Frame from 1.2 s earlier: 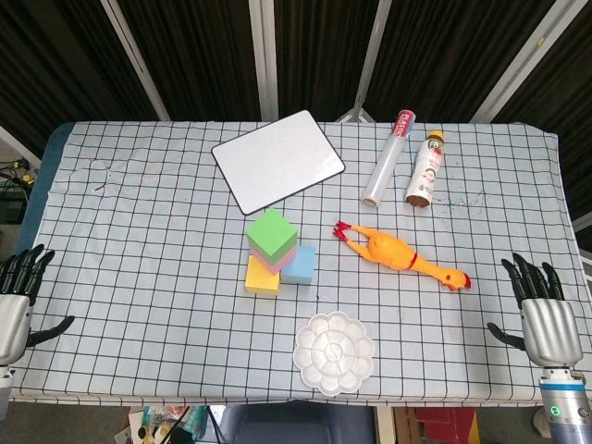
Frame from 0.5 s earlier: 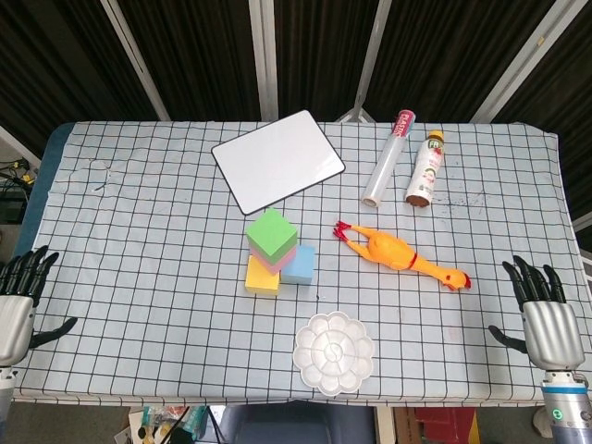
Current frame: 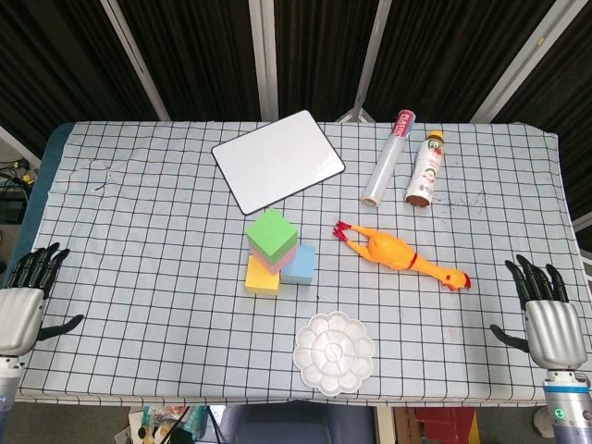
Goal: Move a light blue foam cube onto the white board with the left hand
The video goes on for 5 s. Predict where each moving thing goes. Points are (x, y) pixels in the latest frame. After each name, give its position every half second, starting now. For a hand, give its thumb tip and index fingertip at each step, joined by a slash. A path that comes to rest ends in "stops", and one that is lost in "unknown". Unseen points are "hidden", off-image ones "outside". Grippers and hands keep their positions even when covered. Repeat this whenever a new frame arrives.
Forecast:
yellow foam cube: (263, 275) (263, 275) (263, 275) (271, 274) (277, 273) (274, 273) (242, 247) (200, 221) (191, 226) (204, 236) (202, 235)
green foam cube: (272, 235) (272, 235) (272, 235) (285, 234) (316, 248) (323, 301) (318, 330) stops
pink foam cube: (273, 251) (273, 251) (273, 251) (284, 250) (306, 248) (311, 271) (298, 282) (289, 277) stops
light blue foam cube: (297, 265) (297, 265) (297, 265) (307, 265) hidden (329, 264) stops
light blue foam cube: hidden hidden hidden hidden (297, 238) (298, 239) (291, 236) (283, 233) stops
left robot hand: (83, 316)/(69, 250) (133, 312)/(142, 246) (189, 309)/(205, 247) (233, 308)/(253, 250) (258, 303)/(280, 244) (266, 295)/(286, 243) (235, 264)/(257, 220) (191, 238)/(214, 195) (184, 251)/(200, 201) (216, 263)/(228, 207) (253, 253)/(269, 192)

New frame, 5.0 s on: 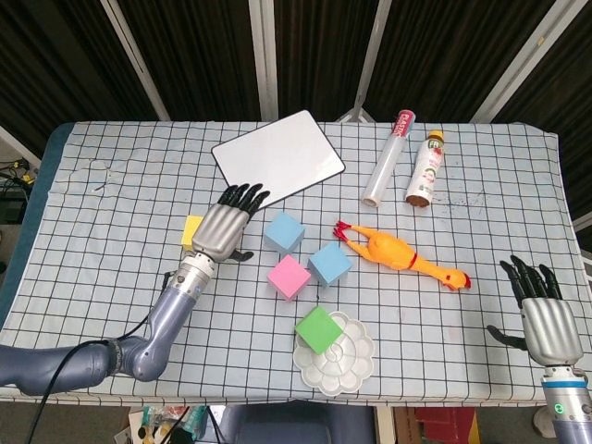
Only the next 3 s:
light blue foam cube: (284, 233) (284, 233) (286, 227) (277, 208) (263, 177) (268, 162) (268, 162)
left robot hand: (253, 253)/(269, 192) (274, 258)/(295, 203) (288, 249)/(308, 203) (282, 226)/(301, 185) (270, 212)/(292, 165) (216, 244)/(227, 187) (92, 281)/(75, 217)

